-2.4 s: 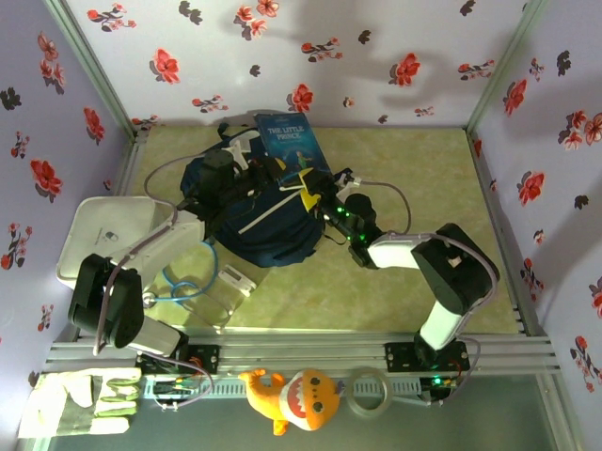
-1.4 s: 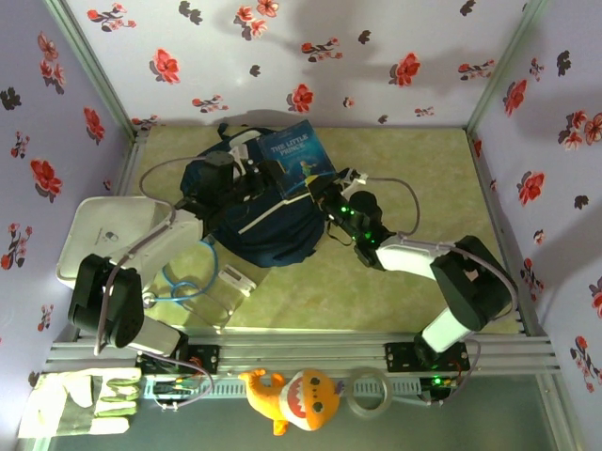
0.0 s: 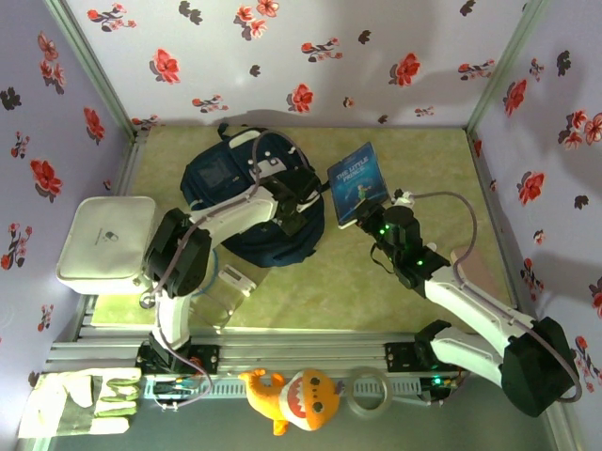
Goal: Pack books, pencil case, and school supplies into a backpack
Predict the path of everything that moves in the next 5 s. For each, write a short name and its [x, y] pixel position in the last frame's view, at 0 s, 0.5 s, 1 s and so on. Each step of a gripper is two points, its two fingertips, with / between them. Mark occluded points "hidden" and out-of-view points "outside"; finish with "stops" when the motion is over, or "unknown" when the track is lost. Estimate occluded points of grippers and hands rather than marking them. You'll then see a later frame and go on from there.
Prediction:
blue Little Prince book: [358, 185] [360, 186] [361, 187] [347, 195] [308, 210] [290, 201] [276, 188] hidden hidden hidden hidden
navy blue backpack: [256, 195] [255, 195] [256, 195] [261, 198] [262, 199] [263, 200] [265, 200] stops
left gripper: [314, 212]/[306, 225] [308, 215]/[301, 225] [298, 213]/[293, 219] [280, 191]/[275, 196] [280, 192]/[276, 196] [281, 192]/[276, 196] [280, 191]/[275, 196] [277, 189]/[272, 193] [274, 186]/[270, 191] [271, 187]/[267, 192] [259, 194]/[255, 199]
right gripper: [359, 205]/[359, 211] [361, 205]/[360, 212] [361, 207]/[360, 214] [350, 215]/[350, 222] [320, 224]/[320, 231] [301, 212]/[301, 218] [287, 198]/[287, 205] [279, 192]/[279, 201] [282, 189]/[280, 201] [295, 186]/[293, 196] [297, 194]/[296, 204]

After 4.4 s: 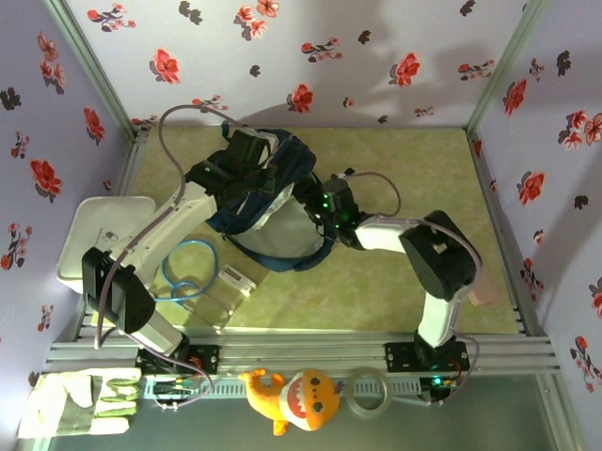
navy blue backpack: [269, 200] [268, 200] [267, 200] [266, 200] [288, 194] [294, 192] [300, 190] [303, 189] [307, 186] stops
left gripper: [274, 186]/[269, 191] [261, 193]/[257, 198] [249, 199]/[246, 205] [236, 206]/[234, 212] [270, 206]/[269, 210] [276, 209]/[275, 213] [281, 211]/[280, 215] [287, 208]/[286, 211] [294, 203]/[293, 207] stops
right gripper: [294, 184]/[293, 195] [297, 192]/[295, 203] [299, 200]/[298, 211] [302, 209]/[300, 219] [330, 192]/[328, 198] [323, 208]/[321, 216] [318, 222]/[317, 231] [325, 228]/[325, 238] [312, 235]/[311, 243] [302, 235]/[302, 242] [293, 232]/[293, 240]

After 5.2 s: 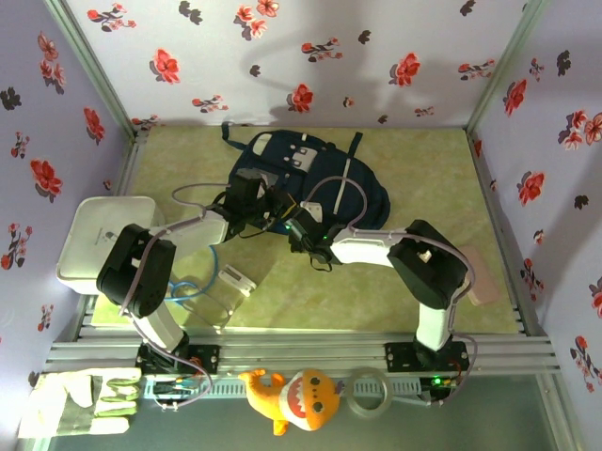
navy blue backpack: [308, 185] [308, 185] [308, 185] [308, 185] [308, 185] [307, 185] [307, 184] [302, 184] [292, 183] [278, 180] [271, 179]
left gripper: [296, 201]/[295, 205] [296, 201]/[295, 205] [296, 204]/[295, 208] [295, 204]/[294, 208] [295, 203]/[294, 207] [294, 204]/[293, 207] [293, 204]/[292, 208] [284, 203]/[282, 209] [264, 199]/[257, 212] [251, 209]/[241, 226] [252, 218]/[245, 231]
right gripper: [290, 231]/[290, 239] [292, 232]/[292, 239] [298, 231]/[299, 237] [285, 230]/[286, 236] [280, 227]/[281, 233] [286, 227]/[287, 233] [293, 229]/[294, 234] [298, 229]/[299, 234] [296, 229]/[297, 233] [280, 225]/[280, 230] [269, 224]/[270, 228]

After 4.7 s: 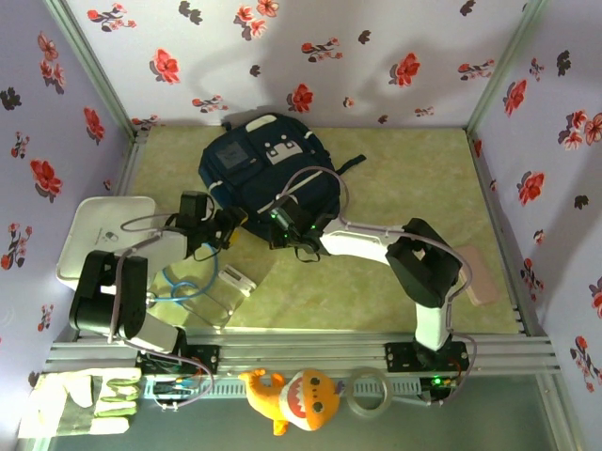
navy blue backpack: [271, 179] [271, 179] [271, 179] [271, 179] [271, 179] [271, 179] [271, 179] [272, 179] [273, 180] [294, 191] [311, 189]
left gripper: [247, 216]/[237, 235] [254, 220]/[250, 228] [256, 223]/[254, 228] [257, 225]/[255, 228] [257, 225]/[255, 228] [257, 225]/[255, 228] [257, 225]/[255, 228] [259, 225]/[257, 229] [261, 226]/[259, 230] [266, 227]/[264, 231] [264, 208]/[263, 212]
right gripper: [269, 224]/[270, 228] [269, 224]/[270, 228] [285, 222]/[286, 226] [294, 219]/[295, 224] [295, 217]/[296, 223] [292, 219]/[293, 225] [293, 219]/[293, 225] [301, 219]/[302, 224] [309, 219]/[310, 224] [314, 240]/[315, 245] [292, 241]/[293, 246]

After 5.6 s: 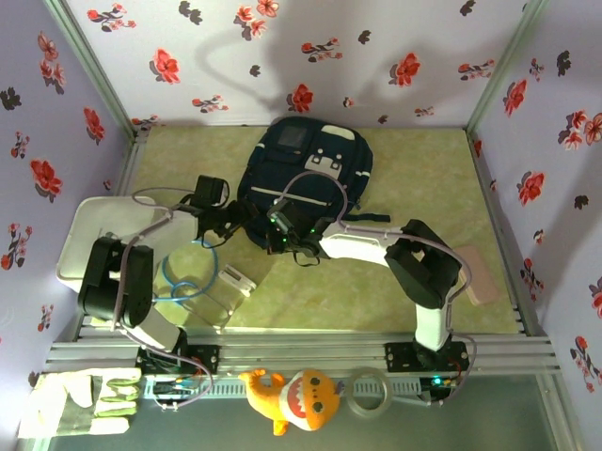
navy blue backpack: [305, 184] [305, 184] [306, 184] [306, 184] [306, 184] [306, 184] [306, 185] [306, 189] [306, 194] stops
left gripper: [260, 209]/[257, 215] [256, 207]/[253, 215] [253, 206]/[250, 214] [264, 210]/[260, 219] [297, 219]/[290, 231] [305, 223]/[297, 234] [306, 225]/[297, 235] [302, 225]/[293, 235] [299, 224]/[289, 235] [300, 223]/[291, 235] [312, 240]/[297, 248]
right gripper: [268, 229]/[269, 234] [279, 229]/[280, 234] [294, 229]/[295, 234] [308, 229]/[309, 234] [313, 229]/[313, 234] [315, 229]/[315, 234] [318, 227]/[318, 232] [331, 218]/[331, 223] [345, 209]/[345, 214] [357, 199]/[354, 213] [360, 207]/[357, 221]

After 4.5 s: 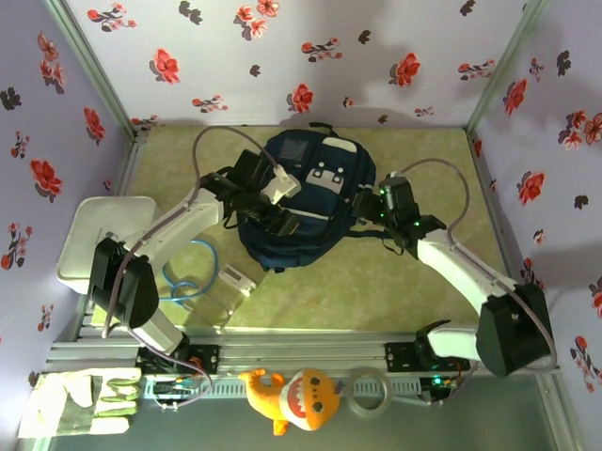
left gripper: [300, 223]/[291, 235] [312, 240]/[297, 248] [313, 238]/[300, 245] [307, 228]/[299, 232] [300, 220]/[294, 223] [299, 221]/[293, 225] stops
right gripper: [357, 199]/[354, 213] [360, 207]/[357, 221] [360, 207]/[357, 221] [360, 203]/[356, 217] [356, 191]/[352, 205] [351, 188]/[349, 201] [347, 185]/[347, 197] [344, 182]/[345, 193] [345, 182]/[346, 193] [345, 182]/[346, 192] [339, 179]/[340, 189]

